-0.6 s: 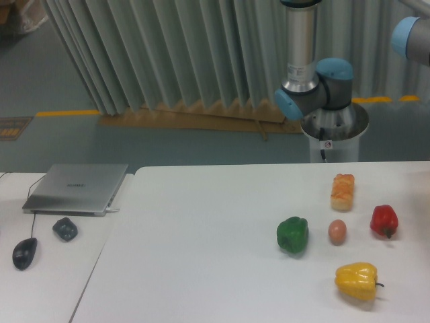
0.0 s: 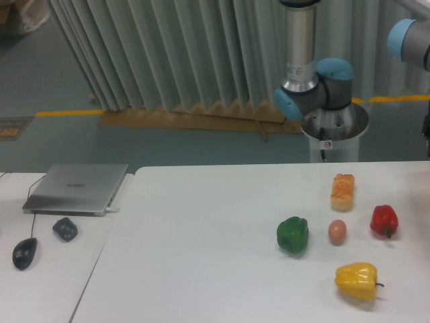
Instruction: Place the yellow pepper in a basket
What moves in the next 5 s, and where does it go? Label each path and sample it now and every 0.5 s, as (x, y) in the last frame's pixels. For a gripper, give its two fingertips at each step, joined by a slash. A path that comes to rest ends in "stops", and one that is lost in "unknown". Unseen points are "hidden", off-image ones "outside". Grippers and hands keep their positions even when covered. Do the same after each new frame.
yellow bell pepper: (357, 281) (357, 281) (357, 281) (357, 281) (357, 281) (357, 281) (357, 281) (358, 281) (359, 277) (361, 274) (375, 251)
gripper: outside outside outside outside/(424, 162) outside/(414, 171) (401, 255)/(386, 224) (353, 282)/(344, 250) (355, 296)/(350, 262) (364, 302)/(361, 267) (370, 293)/(369, 280) (375, 263)/(373, 256)

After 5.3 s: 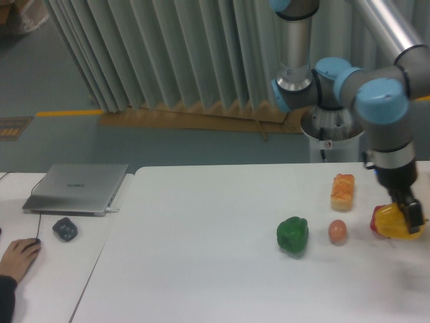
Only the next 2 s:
gripper: (407, 227)/(402, 221) outside outside outside outside

